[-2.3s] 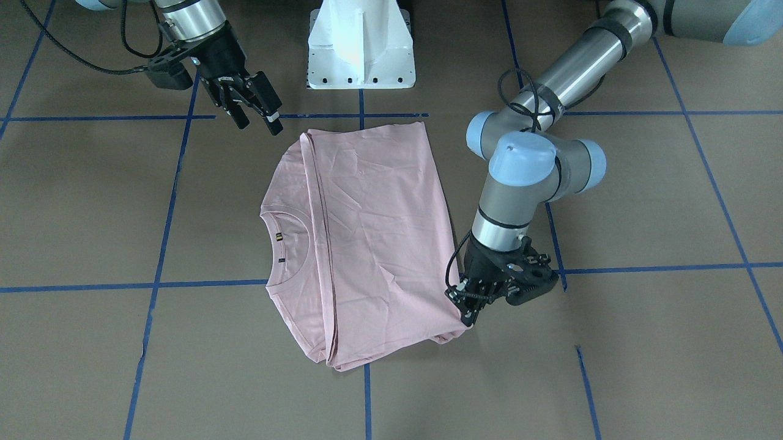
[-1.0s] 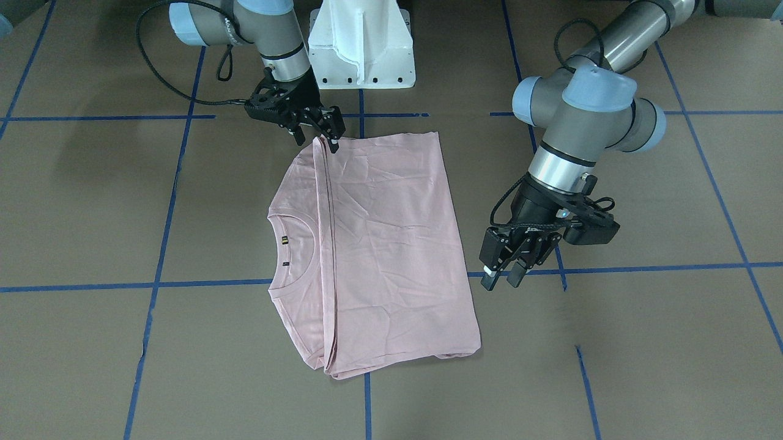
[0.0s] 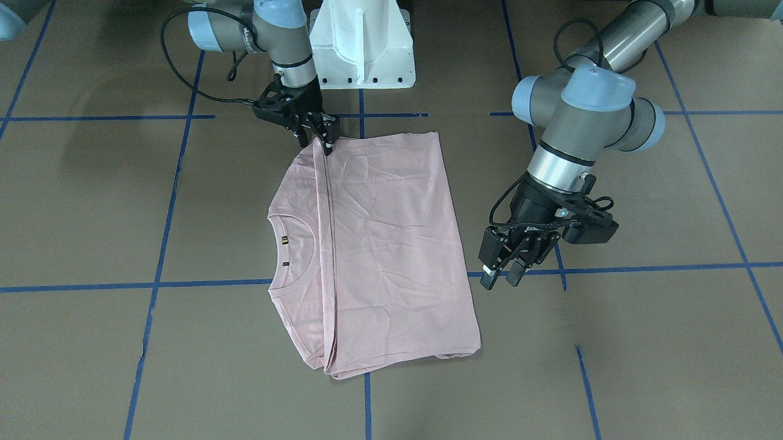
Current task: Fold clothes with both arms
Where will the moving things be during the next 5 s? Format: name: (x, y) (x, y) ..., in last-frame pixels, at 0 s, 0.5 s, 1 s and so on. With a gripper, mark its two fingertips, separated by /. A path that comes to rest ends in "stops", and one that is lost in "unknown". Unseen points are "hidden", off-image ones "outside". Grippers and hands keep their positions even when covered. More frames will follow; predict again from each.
robot's left gripper: (510, 285)/(486, 287) (509, 283)/(485, 286) (509, 283)/(484, 285) (511, 276)/(487, 278) (462, 204)/(441, 209) (434, 146)/(417, 153) (438, 138)/(421, 146) (439, 134)/(422, 142) (440, 135)/(426, 142) (434, 138)/(433, 138) (430, 123)/(430, 123)
robot's right gripper: (328, 154)/(306, 146) (322, 156)/(300, 148) (315, 154)/(309, 152) (316, 152)/(316, 152) (317, 147)/(316, 147) (313, 142)/(313, 142) (315, 140)/(314, 140) stops

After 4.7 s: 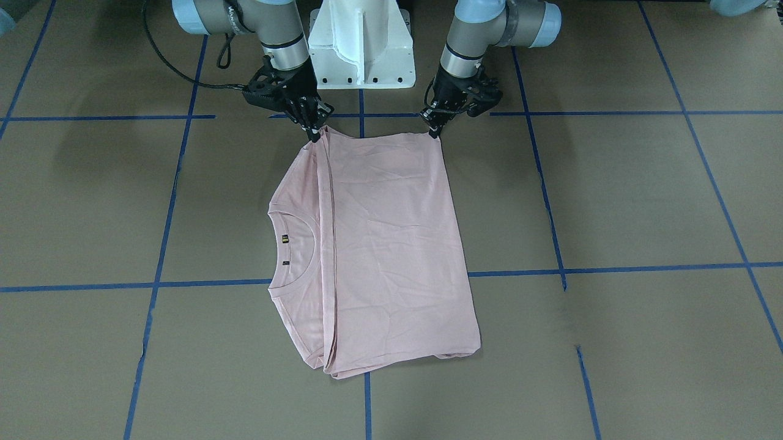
robot's left gripper: (433, 137)/(433, 137) (428, 104)/(428, 105) (434, 129)/(433, 129) (457, 193)/(456, 193) (468, 240)/(467, 240) (471, 258)/(470, 258) (521, 327)/(499, 334) (570, 316)/(530, 322) (744, 290)/(696, 279) outside outside
robot's right gripper: (316, 140)/(316, 140) (309, 121)/(309, 121) (301, 143)/(301, 143) (311, 216)/(311, 216) (323, 258)/(322, 258) (324, 287)/(324, 286) (318, 363)/(295, 351) (228, 387)/(181, 371) outside outside outside

